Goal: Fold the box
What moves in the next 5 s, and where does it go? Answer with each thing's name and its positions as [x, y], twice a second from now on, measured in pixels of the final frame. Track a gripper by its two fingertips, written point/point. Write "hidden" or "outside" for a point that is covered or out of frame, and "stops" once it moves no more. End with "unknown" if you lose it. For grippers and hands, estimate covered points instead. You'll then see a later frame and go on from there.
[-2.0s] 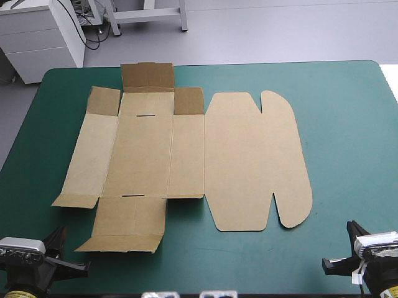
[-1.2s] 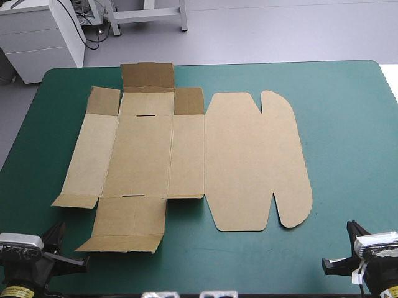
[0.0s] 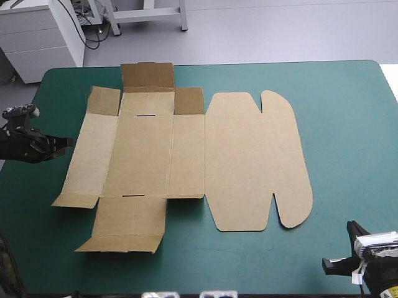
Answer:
brown cardboard box: [187, 158] [187, 158] [187, 158] [187, 158] [187, 158] [192, 156] [204, 153] [201, 153] [186, 151] [181, 150] [190, 163]
left gripper: [65, 150]/[64, 153] [69, 157]/[67, 161] [60, 164]/[58, 169] [72, 162]/[53, 173] [85, 162]/[61, 178] [104, 161]/[82, 177] [114, 161]/[96, 174] [110, 163]/[105, 166] [94, 152]/[91, 155] [97, 135]/[94, 138] [128, 117]/[126, 116]
right gripper: [349, 222]/[354, 221] [349, 222]/[354, 221] [349, 222]/[354, 221] [349, 222]/[354, 221] [349, 222]/[354, 221] [349, 222]/[354, 221] [349, 222]/[354, 221] [348, 222]/[353, 220] [345, 222]/[350, 221] [339, 221]/[344, 220] [334, 218]/[339, 217]

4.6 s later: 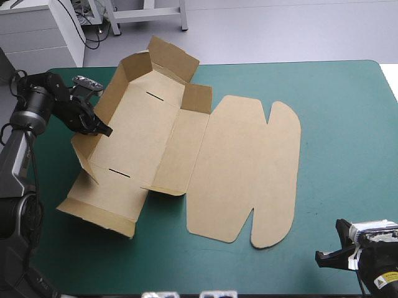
brown cardboard box: [181, 150] [192, 167] [203, 180] [212, 180] [213, 182] stops
left gripper: [98, 132]/[95, 134] [135, 114]/[133, 112] [170, 99]/[170, 94] [187, 103]/[187, 98] [185, 110]/[185, 105] [183, 117]/[183, 111] [180, 117]/[180, 112] [180, 117]/[180, 112] [180, 117]/[180, 112] [180, 118]/[180, 112] [182, 119]/[182, 114]
right gripper: [338, 220]/[343, 219] [334, 218]/[339, 216] [330, 216]/[335, 214] [330, 216]/[335, 214] [330, 216]/[335, 214] [330, 216]/[335, 214] [328, 216]/[333, 214] [324, 186]/[328, 183] [320, 148]/[323, 144] [311, 105]/[313, 101] [307, 94]/[308, 91]

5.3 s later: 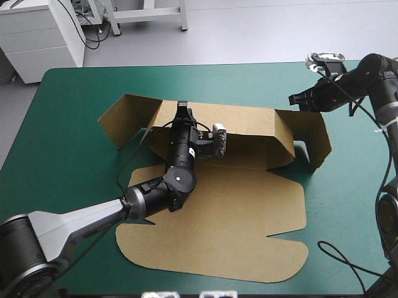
brown cardboard box: [215, 185] [211, 186] [207, 187] [203, 188] [198, 189] [195, 189] [194, 189] [193, 189] [193, 189] [194, 189] [198, 192]
right gripper: [300, 111]/[302, 107] [302, 118]/[303, 115] [303, 126]/[304, 122] [302, 136]/[303, 132] [290, 152]/[292, 148] [277, 165]/[278, 161] [266, 173]/[266, 169] [257, 177]/[258, 172] [247, 174]/[248, 170] [240, 169]/[243, 165] [247, 156]/[250, 153]

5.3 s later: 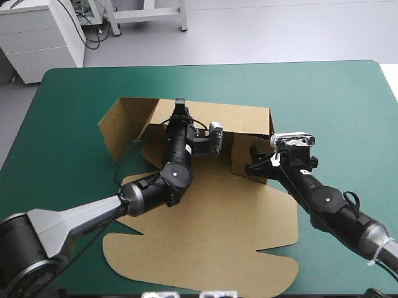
brown cardboard box: [200, 194] [201, 194] [200, 195] [202, 189] [205, 182] [205, 181] [202, 184] [202, 185] [202, 186] [205, 188] [216, 196]
left gripper: [182, 119]/[182, 114] [182, 120]/[182, 113] [183, 120]/[183, 113] [194, 127]/[194, 111] [204, 136]/[204, 116] [196, 142]/[193, 126] [158, 138]/[154, 128] [102, 128]/[101, 127] [68, 125]/[68, 130] stops
right gripper: [251, 150]/[254, 147] [252, 150]/[269, 148] [257, 144]/[266, 142] [252, 137]/[260, 136] [252, 132]/[259, 130] [255, 132]/[261, 130] [254, 133]/[260, 131] [253, 133]/[259, 131] [254, 131]/[259, 129] [255, 129]/[260, 127] [259, 129]/[264, 127]

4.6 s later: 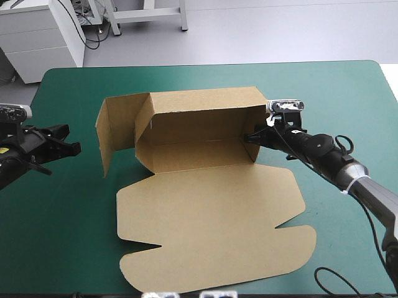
brown cardboard box: [206, 188] [219, 198] [226, 198] [233, 197] [233, 196] [233, 196] [233, 196] [233, 196] [239, 196] [243, 176] [246, 149]
left gripper: [67, 126]/[68, 131] [67, 124]/[68, 129] [69, 121]/[71, 126] [71, 119]/[73, 124] [73, 120]/[75, 125] [73, 120]/[75, 125] [72, 122]/[74, 127] stops
right gripper: [255, 129]/[260, 127] [261, 129]/[266, 127] [264, 128]/[269, 127] [266, 128]/[272, 127] [256, 127]/[275, 125] [265, 133]/[284, 128] [264, 144]/[284, 138] [271, 146]/[280, 143] [276, 143]/[282, 142] [286, 123]/[291, 121] [303, 98]/[308, 96]

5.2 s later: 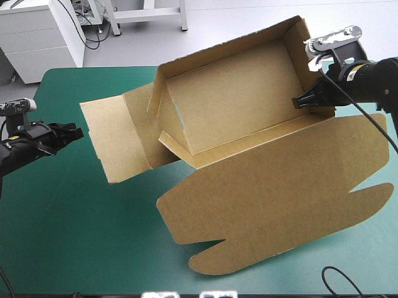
brown cardboard box: [249, 145] [238, 145] [217, 149] [225, 143] [230, 142] [236, 141] [239, 141] [239, 143] [239, 144] [246, 152] [246, 155]
left gripper: [74, 124]/[76, 129] [80, 135]/[81, 139] [101, 132]/[102, 136] [137, 122]/[138, 125] [147, 114]/[147, 117] [155, 105]/[156, 109] [161, 99]/[161, 103] [162, 97]/[163, 101] [163, 94]/[164, 99] [175, 107]/[175, 113] [176, 117]/[174, 124]
right gripper: [308, 95]/[314, 93] [308, 91]/[313, 89] [291, 90]/[296, 88] [284, 88]/[290, 86] [283, 88]/[289, 86] [283, 88]/[289, 86] [283, 88]/[289, 87] [284, 90]/[289, 88] [284, 91]/[290, 89] [285, 92]/[291, 90] [274, 91]/[280, 89]

